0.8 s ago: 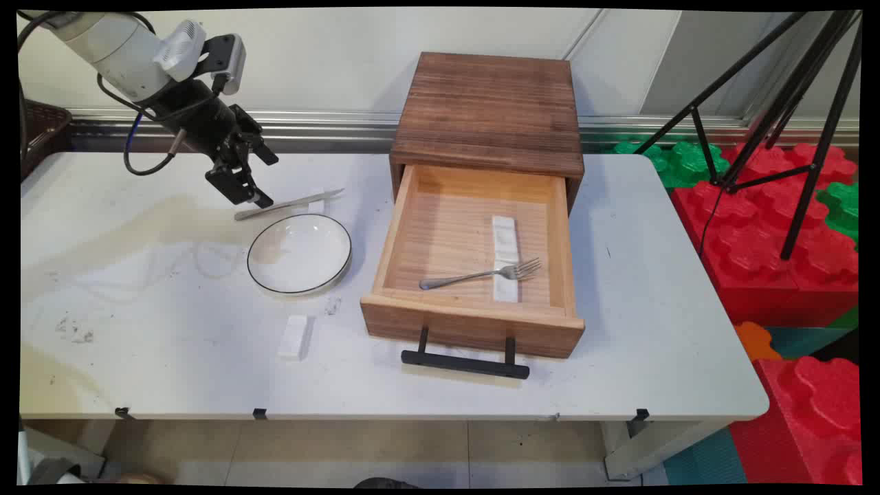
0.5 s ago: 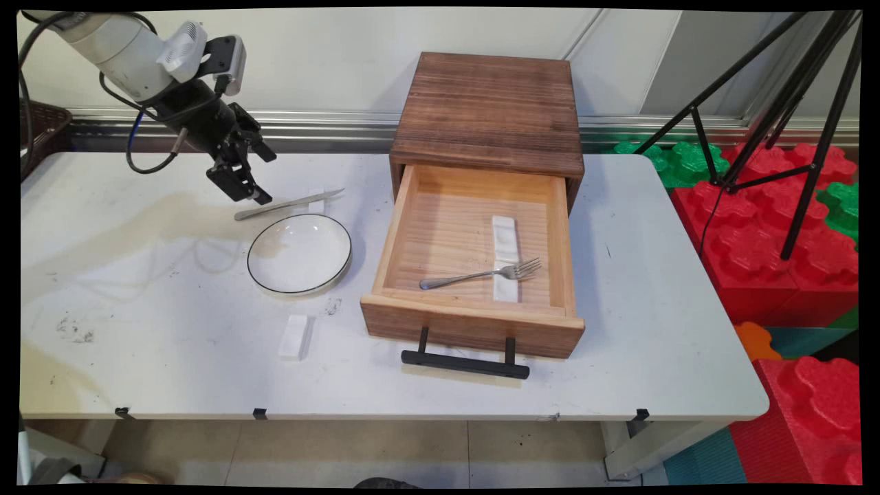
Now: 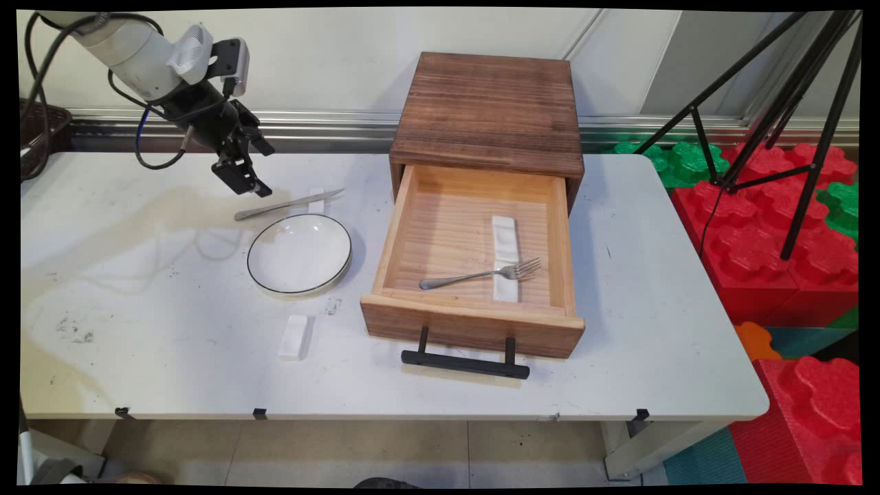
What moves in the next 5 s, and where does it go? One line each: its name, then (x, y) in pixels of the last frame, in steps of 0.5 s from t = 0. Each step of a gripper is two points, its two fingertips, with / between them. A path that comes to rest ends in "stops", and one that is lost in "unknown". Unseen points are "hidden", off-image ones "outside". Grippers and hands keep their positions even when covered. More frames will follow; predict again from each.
silver table knife: (289, 203) (289, 203) (289, 203) (289, 203) (289, 203) (289, 203) (289, 201) (289, 198) (289, 196) (285, 180) (283, 163)
black robot gripper: (268, 193)/(272, 151) (264, 186)/(267, 147) (263, 193)/(266, 156) (266, 202)/(269, 166) (272, 212)/(273, 176) (279, 216)/(279, 181) (286, 207)/(286, 197) (287, 204)/(287, 197) (287, 201)/(287, 194) (285, 185)/(284, 178) (282, 169)/(282, 161)

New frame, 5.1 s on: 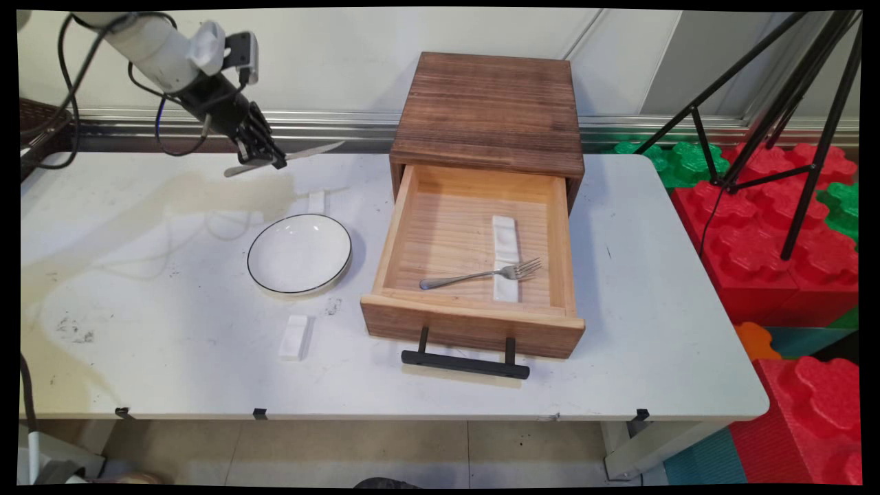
silver table knife: (283, 158) (304, 151) (338, 151) (380, 157) (428, 170) (463, 191) (488, 212) (491, 226) (490, 234) (485, 235) (481, 237)
black robot gripper: (282, 165)/(282, 157) (301, 159)/(301, 150) (335, 159)/(335, 150) (375, 166)/(375, 157) (421, 180)/(421, 170) (456, 200)/(456, 191) (483, 220)/(483, 212) (485, 233)/(485, 225) (483, 241)/(483, 232) (483, 243)/(484, 221) (483, 245)/(485, 209)

